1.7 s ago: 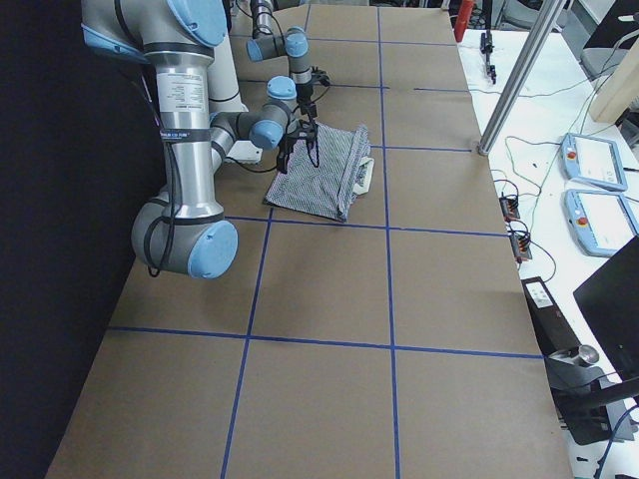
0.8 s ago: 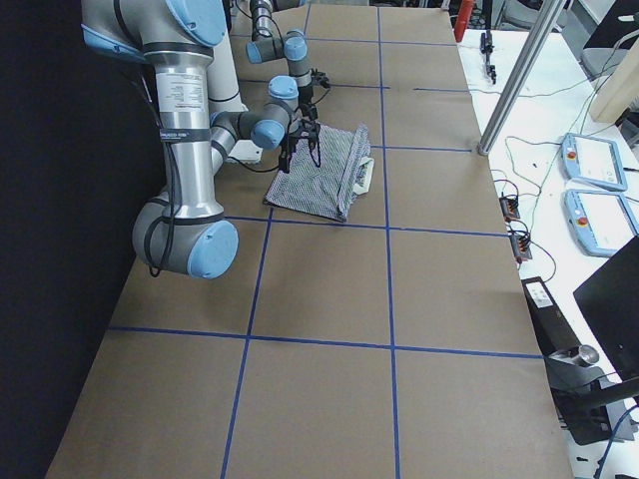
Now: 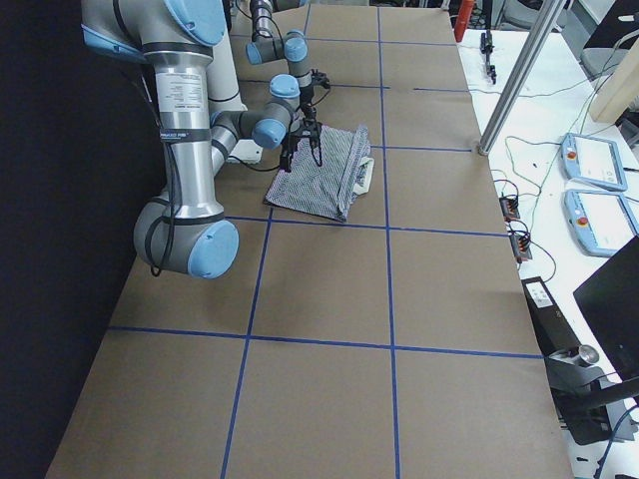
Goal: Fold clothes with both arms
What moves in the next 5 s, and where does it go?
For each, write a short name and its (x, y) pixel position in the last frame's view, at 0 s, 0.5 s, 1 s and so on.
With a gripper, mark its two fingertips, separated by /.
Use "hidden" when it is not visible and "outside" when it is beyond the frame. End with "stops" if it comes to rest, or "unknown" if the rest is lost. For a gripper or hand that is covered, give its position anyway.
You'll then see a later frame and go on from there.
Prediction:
striped shirt: (321, 172) (322, 171) (331, 164) (345, 154) (358, 144) (364, 142) stops
robot's left gripper: (307, 124)/(311, 128) (313, 123)/(313, 123) (333, 114)/(333, 114) (365, 106)/(365, 106) (405, 115)/(405, 115) (420, 118)/(420, 119) (422, 109)/(425, 116) (403, 88)/(406, 97) (370, 72)/(371, 81) (362, 73)/(363, 81) (361, 74)/(362, 83)
robot's right gripper: (294, 152)/(288, 171) (297, 152)/(291, 171) (298, 150)/(292, 169) (300, 147)/(294, 166) (303, 143)/(297, 163) (306, 144)/(300, 163) (316, 141)/(310, 161) (329, 137)/(326, 157) (330, 138)/(331, 154) (328, 146)/(331, 159) (327, 152)/(330, 164)

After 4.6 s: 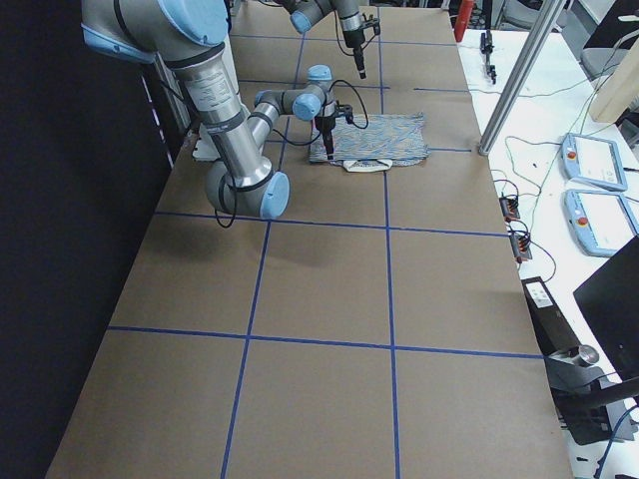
robot's right gripper: (327, 147)/(330, 160) (327, 152)/(330, 165) (327, 155)/(330, 167) (328, 157)/(331, 169) (329, 159)/(332, 171) (327, 155)/(330, 167) (323, 157)/(326, 168) (324, 161)/(328, 172) (325, 169)/(328, 181) (332, 149)/(336, 161) (338, 151)/(344, 161)

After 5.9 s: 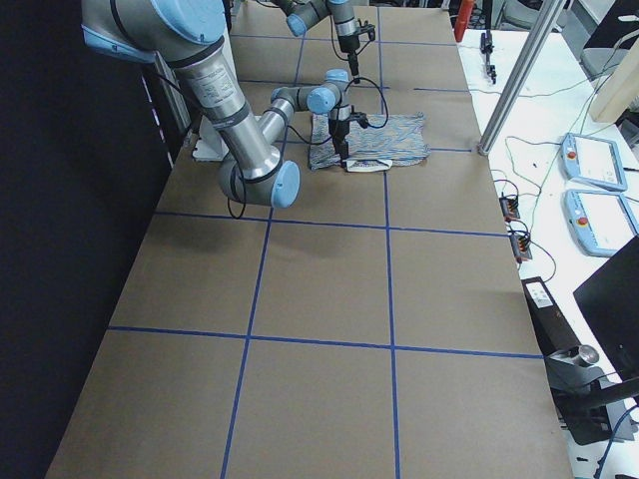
robot's right gripper: (338, 158)/(343, 168) (340, 163)/(346, 172) (344, 174)/(351, 184) (354, 161)/(360, 172) (379, 148)/(386, 158) (387, 152)/(395, 161) (386, 156)/(394, 165) (383, 155)/(391, 165) (382, 158)/(391, 168) (396, 173)/(407, 182) (418, 184)/(431, 194)

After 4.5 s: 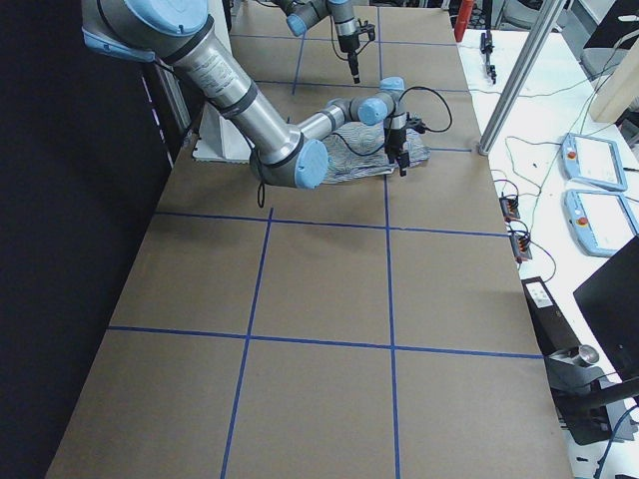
robot's left gripper: (356, 78)/(356, 87) (356, 78)/(356, 87) (345, 87)/(349, 96) (322, 107)/(330, 117) (315, 120)/(324, 132) (311, 120)/(320, 132) (308, 121)/(316, 133) (308, 125)/(314, 133) (310, 128)/(310, 129) stops
robot's right gripper: (396, 172)/(407, 181) (417, 184)/(431, 195) (408, 164)/(420, 177) (391, 160)/(400, 176) (386, 159)/(394, 176) (386, 157)/(394, 174) (386, 157)/(394, 175) (386, 158)/(394, 176) (384, 161)/(391, 178) (375, 156)/(380, 174) (343, 142)/(337, 160)

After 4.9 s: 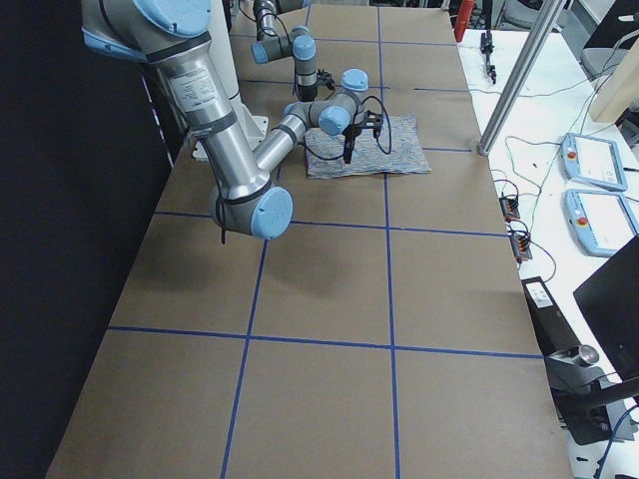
striped shirt: (363, 146) (363, 146) (362, 146) (363, 146) (363, 145) (363, 145) (358, 144) (351, 142) (343, 140) (338, 139) (346, 138)
robot's left gripper: (309, 124)/(310, 125) (308, 124)/(308, 125) (305, 125)/(305, 126) (304, 125)/(305, 126) (304, 125)/(305, 126) (304, 124)/(305, 125) (303, 125)/(304, 126) (301, 125)/(302, 125) (285, 117)/(285, 118) (287, 113)/(287, 114) (317, 106)/(317, 107)
robot's right gripper: (348, 144)/(344, 162) (326, 141)/(314, 156) (320, 149)/(305, 161) (320, 153)/(305, 165) (321, 155)/(306, 166) (318, 159)/(311, 164) (315, 157)/(314, 158) (313, 151)/(312, 152) (294, 141)/(294, 142) (293, 135)/(292, 136) (325, 136)/(324, 137)

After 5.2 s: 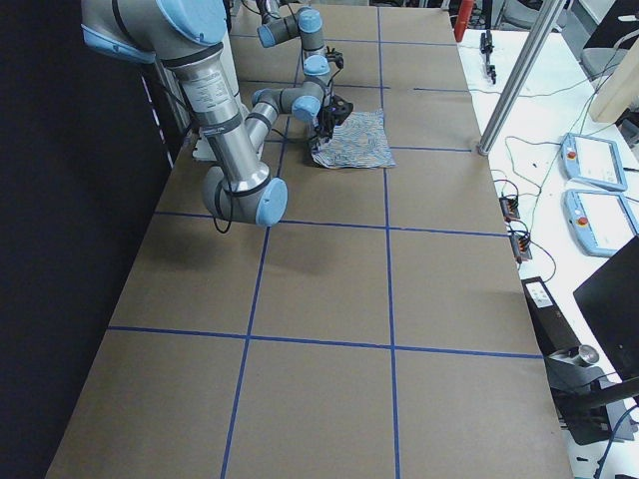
striped shirt: (351, 138) (359, 138) (364, 138) stops
robot's left gripper: (323, 109)/(323, 109) (353, 107)/(354, 107) (383, 95)/(390, 101) (385, 82)/(392, 89) (378, 66)/(384, 74) (377, 64)/(382, 72) (377, 64)/(382, 72) (381, 59)/(386, 67) (392, 25)/(393, 34) outside/(383, 1) outside/(370, 5)
robot's right gripper: (335, 136)/(334, 137) (370, 135)/(369, 136) (409, 130)/(402, 142) (406, 123)/(399, 141) (379, 132)/(381, 144) (380, 143)/(386, 153) (396, 157)/(405, 165) (420, 169)/(431, 180) (426, 200)/(438, 221) (400, 276)/(415, 306) (367, 310)/(379, 343)

